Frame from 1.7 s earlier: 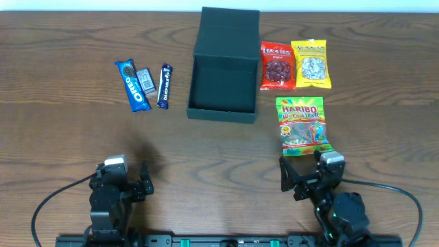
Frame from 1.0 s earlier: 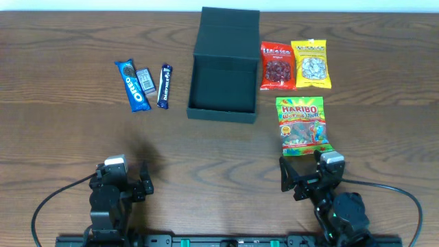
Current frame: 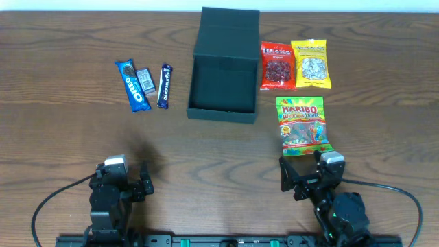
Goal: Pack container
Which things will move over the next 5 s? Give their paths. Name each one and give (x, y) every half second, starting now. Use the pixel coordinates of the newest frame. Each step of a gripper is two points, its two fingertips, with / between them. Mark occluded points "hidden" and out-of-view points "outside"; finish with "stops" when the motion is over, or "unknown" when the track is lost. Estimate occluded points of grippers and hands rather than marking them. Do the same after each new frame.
green Haribo bag: (303, 126) (303, 126) (303, 126) (303, 126) (303, 126) (303, 126) (302, 125) (286, 97) (270, 70) (252, 51) (228, 66)
right gripper: (282, 158)/(317, 152) (276, 159)/(304, 150) (274, 150)/(300, 142) (278, 127)/(308, 123) (284, 126)/(313, 124) (291, 130)/(316, 129) (291, 128)/(306, 128) (279, 106)/(293, 106) (266, 85)/(279, 84) (250, 68)/(263, 67) (226, 74)/(238, 75)

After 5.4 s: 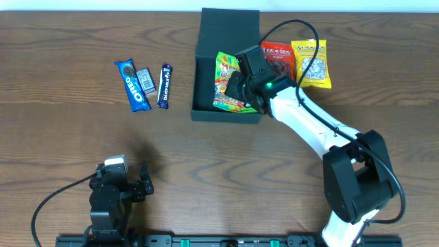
left gripper: (107, 165)/(144, 162) (107, 165)/(144, 162) (107, 165)/(144, 162) (105, 162)/(143, 158) (81, 134)/(123, 127) (81, 94)/(121, 85) (82, 47)/(115, 35) (85, 38)/(114, 25) (89, 36)/(117, 23) (103, 53)/(130, 42) (112, 66)/(136, 56)
right gripper: (228, 86)/(240, 89) (221, 82)/(246, 89) (222, 67)/(248, 70) (226, 72)/(251, 70) (226, 73)/(251, 71) (226, 73)/(250, 71) (228, 73)/(252, 71) (229, 73)/(252, 71) (229, 73)/(252, 71) stops

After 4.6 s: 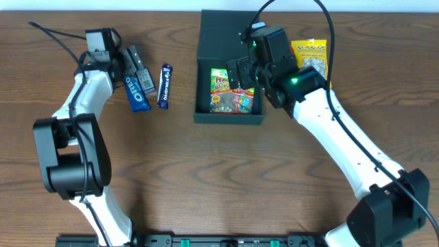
blue Oreo pack: (133, 85) (133, 85) (133, 86) (132, 86) (133, 87) (158, 88) (183, 89) (206, 90) stops
left gripper: (107, 58)/(133, 47) (114, 68)/(137, 59) (120, 76)/(137, 68) (123, 80)/(134, 75) (125, 80)/(136, 75) (151, 79)/(163, 77) (178, 79)/(191, 80) (202, 78)/(216, 81) (192, 70)/(209, 73) (182, 63)/(202, 65) (163, 59)/(185, 58)
right gripper: (230, 75)/(252, 73) (231, 76)/(253, 74) (231, 77)/(253, 74) (231, 77)/(253, 74) (236, 77)/(257, 75) (254, 75)/(276, 74) (273, 72)/(295, 73) (290, 69)/(313, 72) (290, 69)/(313, 72) (290, 69)/(313, 72) (290, 60)/(313, 63)

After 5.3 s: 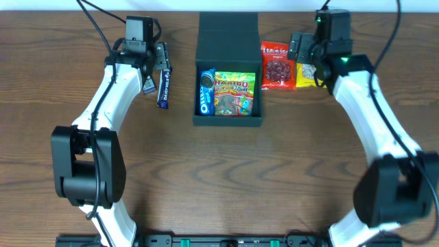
yellow candy bag: (311, 64) (311, 64) (313, 56) (316, 42) (319, 28) (264, 45) (236, 70) (234, 79) stops
left gripper: (144, 58)/(166, 55) (144, 60)/(166, 56) (144, 59)/(166, 55) (143, 57)/(165, 53) (142, 55)/(165, 51) (121, 43)/(146, 39) (114, 40)/(140, 35) stops
right gripper: (291, 46)/(313, 49) (296, 59)/(315, 62) (304, 60)/(320, 63) (308, 52)/(322, 54) (313, 45)/(324, 46) (270, 55)/(277, 50) (244, 70)/(249, 64) (241, 74)/(248, 65) (241, 74)/(252, 61) (253, 71)/(268, 63) (266, 67)/(284, 66)

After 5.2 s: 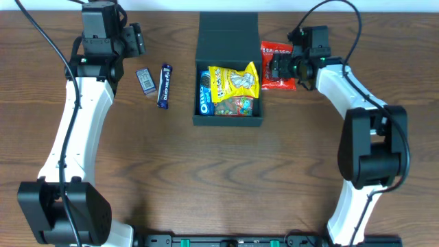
red candy bag: (278, 66) (278, 65) (278, 65) (282, 63) (278, 53) (242, 55) (233, 85) (231, 99) (233, 100) stops
right gripper: (272, 66)/(292, 67) (271, 70)/(289, 70) (273, 71)/(287, 71) (278, 69)/(289, 69) (279, 64)/(289, 62) (255, 65)/(261, 58) (243, 84)/(246, 76) (237, 97)/(240, 91) (240, 95)/(244, 83) (243, 93)/(248, 76) (250, 94)/(245, 73)

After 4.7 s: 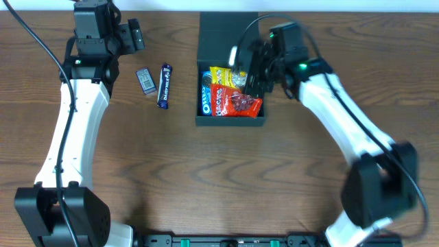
purple Dairy Milk bar: (165, 86) (165, 86) (165, 86) (165, 86) (165, 86) (164, 86) (163, 86) (168, 85) (198, 82) (209, 88) (209, 93)
left gripper: (114, 37)/(141, 34) (119, 49)/(145, 46) (139, 67)/(163, 67) (160, 78)/(182, 82) (160, 78)/(179, 81) (157, 77)/(174, 79) (159, 80)/(173, 82) (165, 79)/(179, 81) (194, 74)/(208, 77) (205, 75)/(220, 78) (204, 75)/(221, 77)
right gripper: (244, 93)/(250, 73) (253, 95)/(241, 73) (257, 95)/(239, 72) (258, 95)/(239, 71) (259, 97)/(240, 74) (259, 97)/(240, 74) (261, 95)/(245, 71) (270, 86)/(264, 61) (288, 76)/(287, 49) (296, 74)/(296, 46) (296, 74)/(296, 46)

